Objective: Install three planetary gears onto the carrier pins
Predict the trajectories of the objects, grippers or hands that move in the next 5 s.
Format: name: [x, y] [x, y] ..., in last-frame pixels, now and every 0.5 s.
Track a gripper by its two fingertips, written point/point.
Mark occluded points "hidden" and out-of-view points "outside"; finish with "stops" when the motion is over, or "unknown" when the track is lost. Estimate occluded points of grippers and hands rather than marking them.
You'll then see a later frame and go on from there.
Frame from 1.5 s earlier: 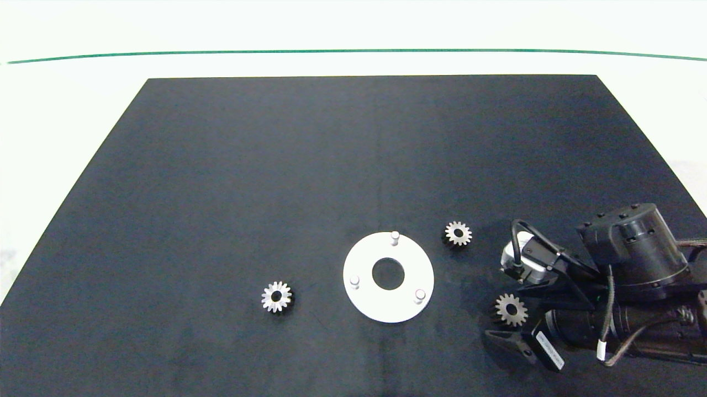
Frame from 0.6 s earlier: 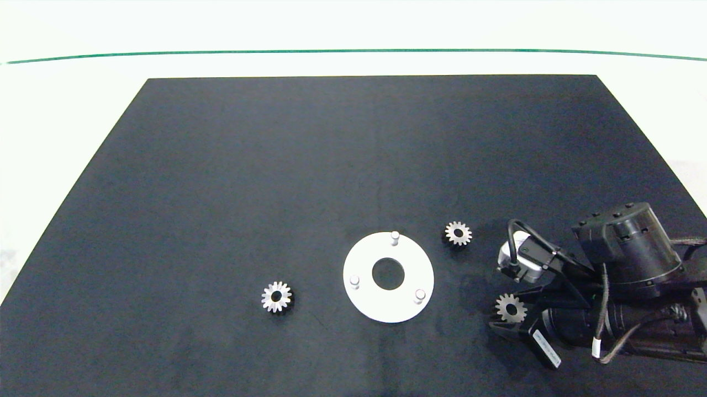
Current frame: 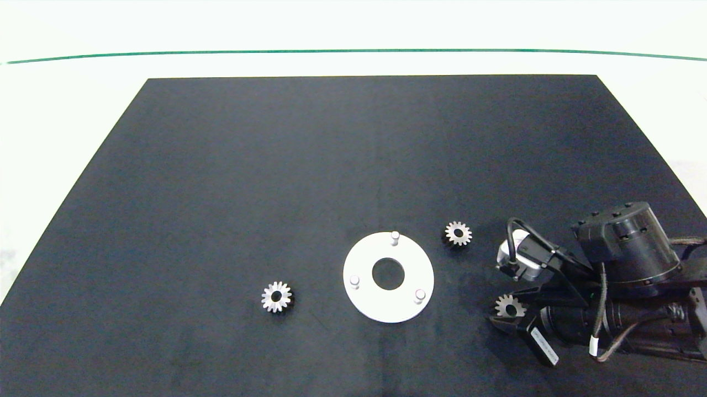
small silver gear: [508, 310] [511, 306] [514, 303] [509, 299] [473, 295] [442, 292] [432, 293] [426, 294] [422, 292] stops
robot's right gripper: [500, 311]/[512, 297] [503, 307]/[509, 299] [512, 310]/[518, 302] [502, 292]/[509, 282] [460, 284]/[467, 274] [437, 286]/[444, 276] [430, 290]/[437, 280] [424, 290]/[430, 281] [420, 289]/[426, 280] [419, 290]/[425, 281] [400, 315]/[437, 260]

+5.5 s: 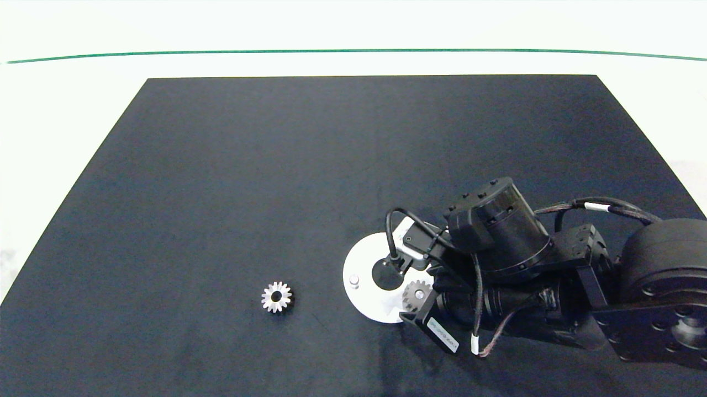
robot's right gripper: [401, 316]/[438, 261] [459, 273]/[505, 226] [469, 245]/[516, 209] [450, 247]/[494, 214] [442, 250]/[483, 217] [441, 246]/[477, 218] [442, 241]/[472, 218] [443, 240]/[466, 223] [445, 239]/[462, 227] [446, 235]/[457, 228] [449, 231]/[457, 225]

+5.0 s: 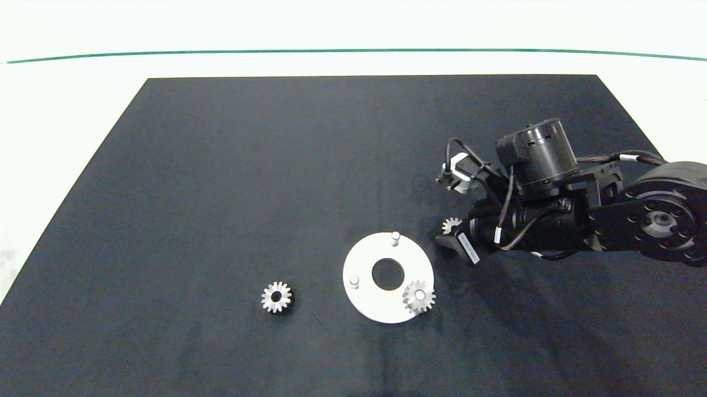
small silver gear: [453, 230] [433, 227] [414, 226] [399, 231] stops
robot's right gripper: [449, 231]/[457, 225] [437, 220]/[445, 212] [412, 226]/[420, 219] [396, 231]/[404, 223] [394, 234]/[401, 226] [395, 234]/[402, 226] [397, 232]/[405, 225] [397, 230]/[405, 222] [395, 228]/[403, 220] [378, 244]/[419, 207] [379, 244]/[419, 206]

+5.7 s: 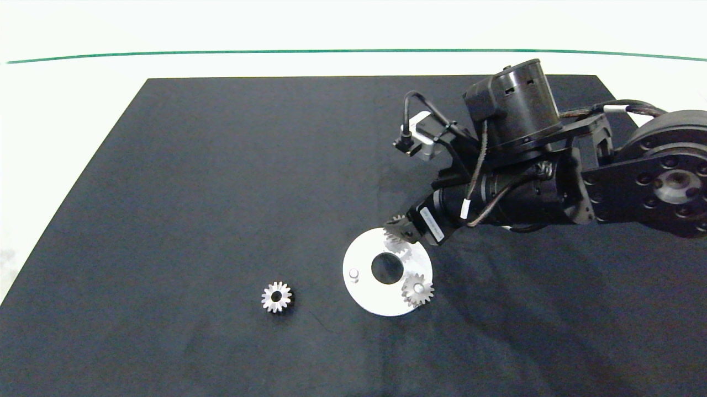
robot's left gripper: outside outside outside outside outside outside outside [2, 350]/outside [97, 290]/[162, 346] [146, 299]/[198, 355] [176, 286]/[224, 339]
robot's right gripper: [391, 222]/[435, 184] [418, 208]/[464, 173] [411, 210]/[455, 176] [406, 217]/[449, 184] [400, 214]/[443, 181] [429, 204]/[476, 169] [592, 208]/[665, 171] outside outside stops

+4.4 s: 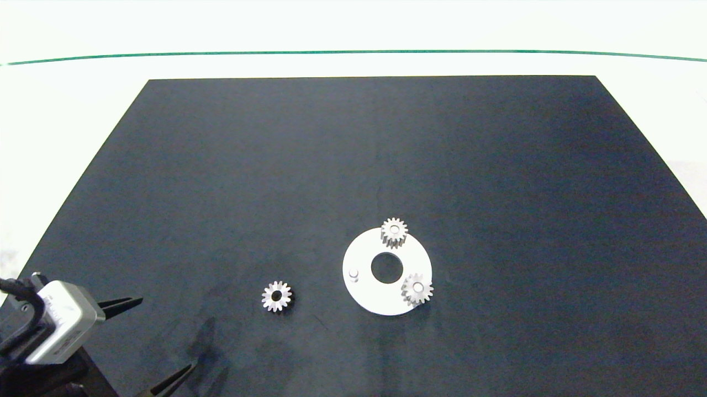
robot's left gripper: [141, 304]/[193, 362] [172, 290]/[220, 344] [196, 280]/[244, 332] [235, 277]/[282, 330] [251, 277]/[296, 328] [259, 281]/[302, 330] [262, 281]/[301, 323] [266, 284]/[297, 318] [269, 287]/[294, 313] [271, 288]/[289, 308] [275, 292]/[286, 304]

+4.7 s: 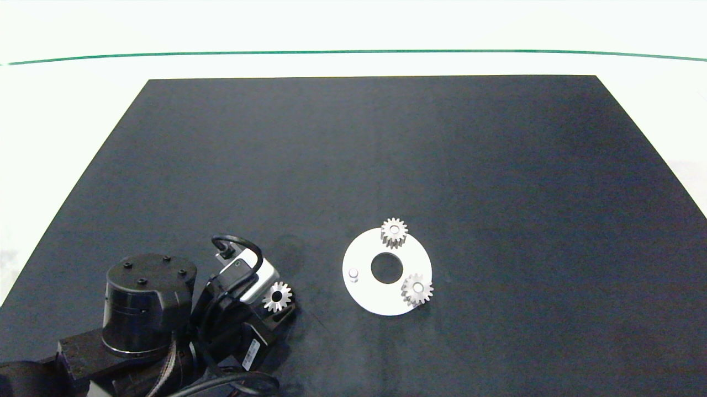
small silver gear: [277, 298] [279, 295] [281, 292] [296, 279] [322, 278] [340, 280] [351, 281] [358, 280] [354, 277] stops
robot's left gripper: [273, 290]/[287, 306] [276, 294]/[284, 302] [280, 286]/[285, 291] [294, 270]/[300, 276] [322, 274]/[327, 281] [344, 266]/[349, 273] [359, 271]/[364, 277] [356, 271]/[362, 277] [353, 268]/[358, 274] stops

